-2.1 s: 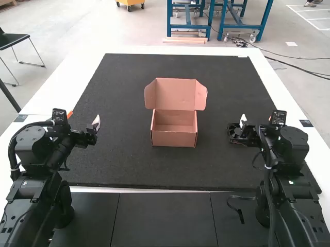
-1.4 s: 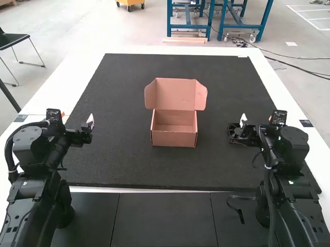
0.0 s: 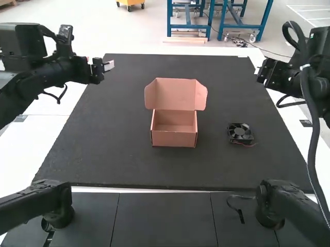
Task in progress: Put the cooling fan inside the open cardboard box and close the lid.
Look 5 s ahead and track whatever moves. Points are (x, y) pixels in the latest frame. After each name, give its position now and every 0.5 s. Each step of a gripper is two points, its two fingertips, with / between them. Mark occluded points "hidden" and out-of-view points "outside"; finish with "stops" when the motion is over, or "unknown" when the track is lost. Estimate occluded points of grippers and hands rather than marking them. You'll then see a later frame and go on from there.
robot's left gripper: (86, 63)/(109, 64) (118, 102)/(138, 108) (119, 93)/(140, 100) (117, 92)/(139, 101) (118, 90)/(139, 99) (118, 91)/(139, 99) (118, 88)/(140, 97) stops
robot's right gripper: (258, 72)/(286, 78) (250, 85)/(275, 90) (245, 107)/(268, 109) (256, 122)/(279, 124) (253, 127)/(275, 128) (250, 128)/(270, 129) (248, 131)/(269, 132) (248, 133)/(268, 135) (247, 134)/(265, 135) (247, 132)/(265, 134) (249, 133)/(261, 134)

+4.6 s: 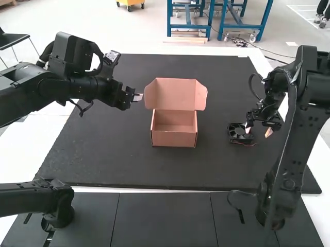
black cooling fan: (240, 133) (241, 133) (241, 128) (240, 121) (236, 126) (212, 132) (191, 131) (180, 129) (171, 125) (173, 119) (175, 113)
robot's left gripper: (118, 87)/(139, 96) (118, 87)/(139, 96) (118, 87)/(139, 95) (116, 85)/(138, 94) (114, 84)/(137, 92) (114, 82)/(137, 90) (114, 82)/(137, 90) (115, 80)/(138, 89) stops
robot's right gripper: (247, 132)/(265, 134) (250, 134)/(255, 134) (249, 134)/(249, 134) (251, 120)/(251, 120) (252, 128)/(252, 128) (228, 134)/(228, 134) (202, 134)/(202, 134) (191, 139)/(191, 139) (183, 127)/(183, 127) (180, 120)/(180, 120) (187, 114)/(187, 114)

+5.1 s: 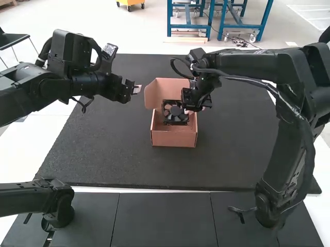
black cooling fan: (175, 112) (174, 113) (174, 116) (174, 119) (175, 122) (174, 128) stops
robot's left gripper: (114, 79)/(138, 87) (110, 78)/(133, 85) (110, 79)/(133, 86) (110, 78)/(134, 85) (110, 78)/(134, 84) (109, 78)/(133, 84) (109, 77)/(133, 83) (100, 78)/(124, 82) (101, 83)/(124, 86) (106, 81)/(128, 85) (110, 82)/(132, 86)
robot's right gripper: (187, 113)/(187, 113) (185, 113)/(185, 113) (184, 116)/(184, 116) (184, 119)/(184, 119) (185, 122)/(185, 122) (183, 123)/(188, 123) (172, 106)/(188, 106) (178, 87)/(194, 85) (194, 90)/(212, 88) (201, 90)/(218, 88) (198, 92)/(214, 90)

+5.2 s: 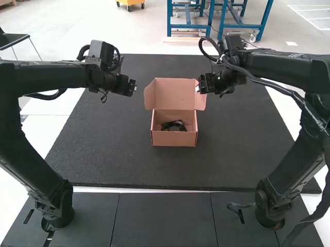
robot's left gripper: (112, 84)/(133, 88) (118, 81)/(139, 85) (124, 83)/(144, 88) (130, 84)/(150, 89) (129, 85)/(149, 90) (129, 85)/(149, 90) (129, 86)/(149, 91) (128, 91)/(148, 96) (131, 96)/(151, 101) (132, 98)/(151, 104) (131, 101)/(150, 106)
robot's right gripper: (198, 92)/(213, 90) (197, 91)/(212, 89) (199, 90)/(214, 89) (200, 92)/(213, 91) (202, 90)/(207, 90) (203, 91)/(204, 91) (201, 92)/(201, 92) (196, 94)/(196, 94) (193, 98)/(193, 98) (195, 103)/(195, 103) (198, 108)/(198, 108)

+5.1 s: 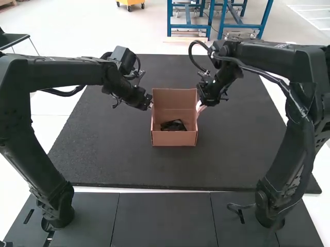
cardboard box with lid: (174, 117) (176, 120) (176, 120) (176, 120) (176, 120) (176, 120) (176, 124) (175, 126) stops
robot's left gripper: (131, 101)/(150, 107) (130, 109)/(149, 115) (119, 101)/(139, 106) (117, 77)/(139, 80) (136, 77)/(156, 82) (141, 80)/(160, 85) (139, 89)/(158, 95) (137, 104)/(156, 110) (138, 116)/(156, 122) (137, 115)/(156, 121) (126, 82)/(148, 86)
robot's right gripper: (198, 110)/(198, 110) (200, 117)/(200, 117) (192, 111)/(206, 110) (195, 97)/(210, 94) (204, 103)/(219, 98) (209, 112)/(224, 107) (210, 111)/(226, 106) (210, 110)/(225, 104) (210, 111)/(225, 106) (210, 112)/(225, 106) (208, 103)/(224, 98)

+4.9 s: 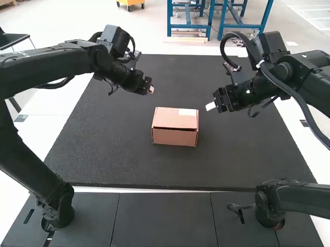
robot's left gripper: (130, 87)/(151, 91) (113, 77)/(135, 79) (83, 83)/(107, 83) (80, 92)/(104, 95) (82, 106)/(105, 111) (85, 116)/(108, 121) (84, 115)/(108, 121) (84, 115)/(108, 121) (71, 119)/(94, 116) (55, 122)/(79, 116) (61, 121)/(86, 116)
robot's right gripper: (208, 108)/(224, 103) (214, 76)/(236, 74) (239, 81)/(264, 81) (244, 97)/(270, 96) (245, 105)/(271, 106) (242, 118)/(267, 120) stops

